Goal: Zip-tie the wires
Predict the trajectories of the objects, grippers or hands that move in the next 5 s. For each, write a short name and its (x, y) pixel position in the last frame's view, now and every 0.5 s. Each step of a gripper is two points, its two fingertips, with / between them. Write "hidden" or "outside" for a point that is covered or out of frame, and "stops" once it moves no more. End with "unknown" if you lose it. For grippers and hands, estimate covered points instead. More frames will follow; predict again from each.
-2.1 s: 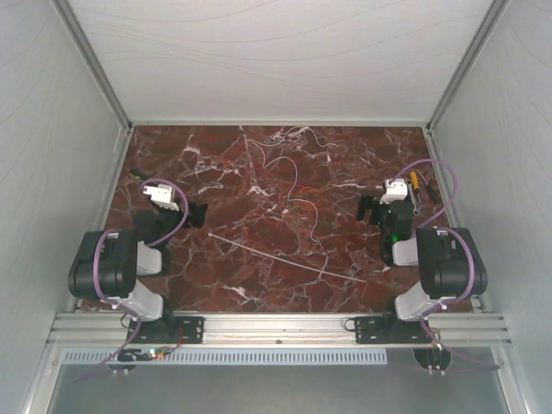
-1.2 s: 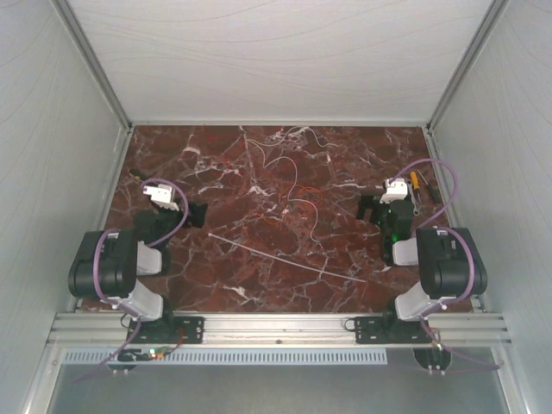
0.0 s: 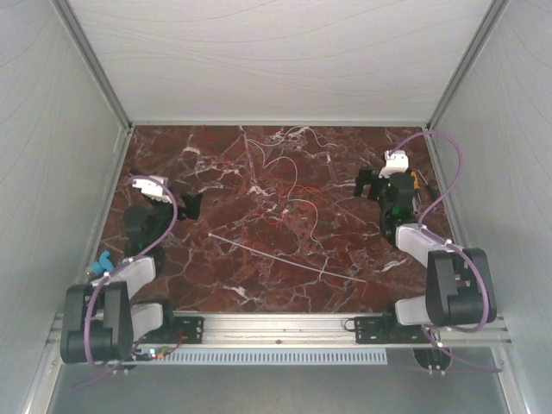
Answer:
orange wire: (279, 210) (279, 210) (279, 210) (279, 210) (279, 210) (279, 210) (279, 210) (279, 210) (276, 201) (269, 176) (267, 175)
robot's left gripper: (175, 188)/(202, 193) (164, 195)/(188, 186) (175, 231)/(194, 212) (205, 249)/(230, 239) (201, 254)/(227, 245) (219, 248)/(241, 240) (234, 235)/(255, 228) (247, 225)/(256, 223) (247, 198)/(247, 198) (221, 151)/(221, 151) (201, 165)/(223, 152)
robot's right gripper: (357, 178)/(385, 178) (359, 169)/(382, 180) (321, 190)/(345, 195) (295, 218)/(321, 209) (289, 248)/(309, 226) (299, 204)/(327, 207) (308, 206)/(333, 214) (299, 219)/(324, 224) (295, 224)/(322, 227) (303, 219)/(329, 222) (311, 221)/(337, 225)

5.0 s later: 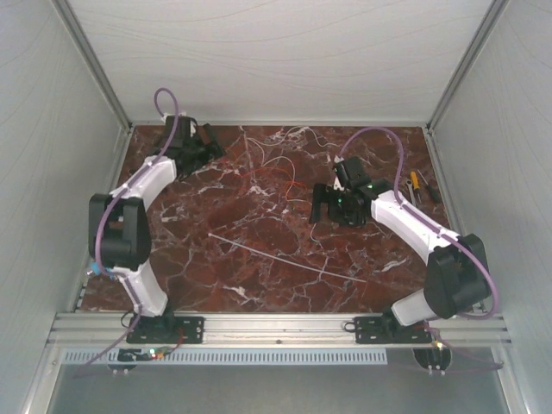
green wire: (283, 216) (283, 216) (283, 216) (283, 216) (283, 216) (284, 211) (283, 197) (279, 180) (276, 126) (280, 89) (281, 96)
orange wire: (267, 175) (267, 175) (267, 175) (267, 175) (267, 175) (268, 176) (268, 181) (266, 189) (261, 207) (251, 212) (246, 212)
white wire: (290, 185) (290, 185) (290, 185) (290, 185) (290, 185) (290, 185) (282, 187) (268, 191) (261, 194) (252, 203) (243, 213)
robot's left gripper: (201, 165)/(223, 153) (170, 153)/(197, 143) (262, 197)/(281, 206) (291, 221)/(304, 231) (301, 231)/(301, 232) (297, 197)/(297, 197) (276, 175)/(276, 175) (268, 161)/(268, 161) (260, 88)/(260, 88) (264, 50)/(264, 50) (255, 50)/(255, 50)
robot's right gripper: (310, 221)/(337, 225) (313, 220)/(340, 222) (342, 213)/(370, 221) (351, 227)/(380, 237) (355, 231)/(385, 241) (353, 221)/(382, 230) (335, 204)/(360, 200) (304, 222)/(322, 200) (287, 196)/(307, 173) (262, 190)/(280, 169) (269, 204)/(288, 185)

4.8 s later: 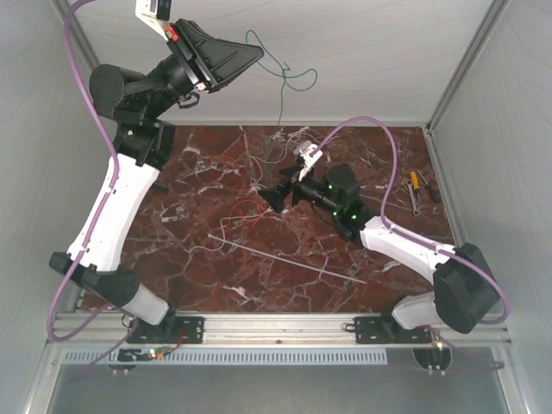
green wire: (282, 85) (280, 107) (279, 119) (277, 117) (278, 114) (279, 112) (279, 110) (281, 110) (287, 122) (303, 149) (316, 170)
robot's left gripper: (259, 47)/(259, 47) (258, 79)/(258, 79) (259, 95)/(259, 95) (258, 94)/(258, 94) (257, 92)/(257, 92) (259, 89)/(259, 89) (262, 88)/(262, 88) (263, 87)/(263, 87) (262, 106)/(262, 106) (262, 158)/(262, 158) (252, 194)/(254, 194)
robot's right gripper: (260, 190)/(278, 171) (287, 226)/(306, 207) (284, 213)/(304, 196) (270, 178)/(285, 175) (277, 168)/(285, 172) (273, 170)/(279, 174) (264, 168)/(270, 172) (260, 172)/(262, 174) (287, 167)/(287, 167) (367, 144)/(367, 144) (384, 139)/(384, 139)

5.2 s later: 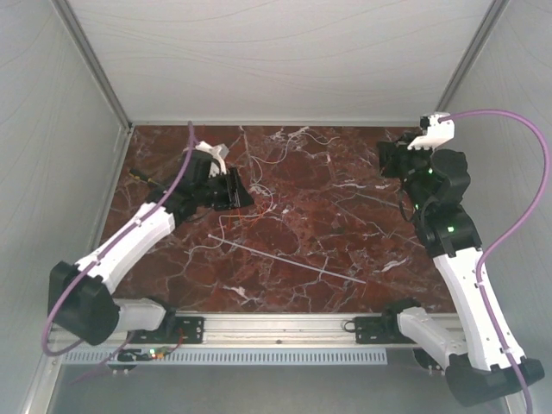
green wire: (319, 176) (320, 178) (324, 187) (323, 192) (326, 194) (329, 194) (335, 192) (339, 194) (342, 195) (341, 199) (336, 204)
robot's left gripper: (243, 203)/(254, 201) (258, 201)/(273, 201) (274, 215)/(286, 218) (282, 235)/(295, 240) (298, 233)/(309, 237) (309, 245)/(314, 247) (305, 238)/(305, 238) (267, 246)/(267, 246) (232, 259)/(232, 259) (224, 268)/(224, 268) (231, 287)/(231, 287)
robot's right gripper: (378, 142)/(378, 142) (362, 135)/(362, 135) (324, 138)/(324, 138) (319, 143)/(319, 143) (326, 145)/(326, 145) (331, 141)/(331, 141) (364, 139)/(364, 139) (384, 144)/(384, 144) (383, 160)/(383, 160) (371, 173)/(371, 173) (352, 182)/(352, 182)

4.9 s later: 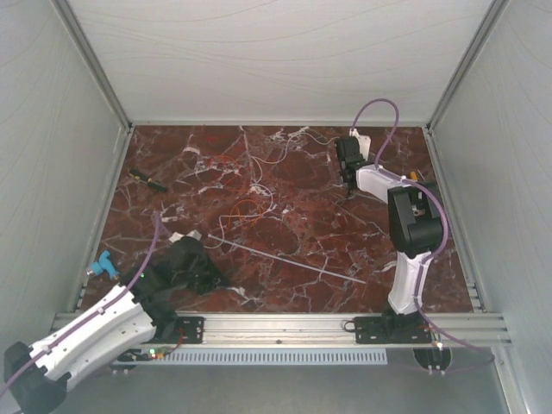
white zip tie: (286, 260) (287, 260) (288, 260) (288, 260) (288, 260) (288, 260) (292, 256) (298, 251) (303, 242) stops
orange wire: (246, 212) (246, 212) (246, 212) (246, 212) (246, 212) (246, 212) (248, 210) (251, 206) (257, 199) stops
white wire: (243, 213) (243, 213) (243, 213) (243, 213) (243, 213) (243, 213) (244, 212) (245, 209) (250, 201) stops
robot's left gripper: (231, 285)/(231, 285) (227, 296)/(239, 289) (220, 275)/(236, 267) (239, 256)/(239, 256) (250, 242)/(250, 242) (248, 228)/(248, 228) (245, 257)/(245, 257) (263, 235)/(263, 235) (274, 218)/(274, 218) (259, 224)/(269, 221) (262, 239)/(274, 239)
robot's right gripper: (353, 181)/(353, 181) (341, 182)/(348, 183) (334, 170)/(358, 173) (318, 178)/(340, 179) (329, 208)/(351, 208) (339, 215)/(361, 216) (341, 214)/(364, 215) (350, 210)/(374, 212) (349, 211)/(372, 213) (339, 215)/(362, 217) (334, 217)/(356, 220)

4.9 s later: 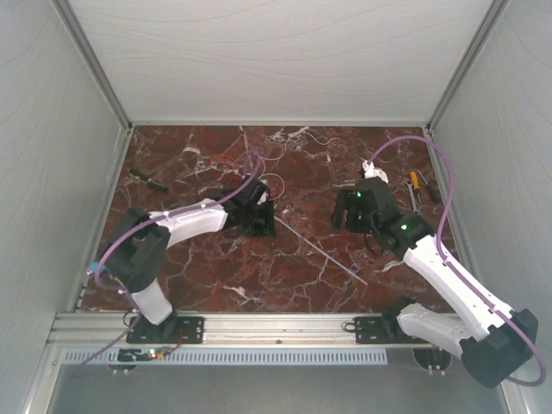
orange wire: (259, 197) (259, 197) (259, 197) (259, 193) (259, 192) (259, 192) (259, 191) (258, 191) (255, 190) (248, 170) (245, 123)
robot's left gripper: (262, 236)/(275, 236) (273, 233)/(280, 234) (277, 236)/(277, 236) (250, 254)/(250, 254) (234, 264)/(246, 263) (216, 238)/(247, 237) (217, 195)/(239, 190) (244, 189)/(261, 185) (257, 195)/(257, 195) (249, 155)/(249, 155) (233, 95)/(233, 95)
robot's right gripper: (333, 217)/(355, 220) (342, 221)/(364, 224) (344, 222)/(366, 226) (341, 225)/(363, 229) (339, 225)/(361, 229) (345, 219)/(368, 224) (346, 217)/(368, 223) (347, 215)/(370, 221) (352, 213)/(375, 220) (352, 212)/(376, 218) (343, 191)/(367, 191)

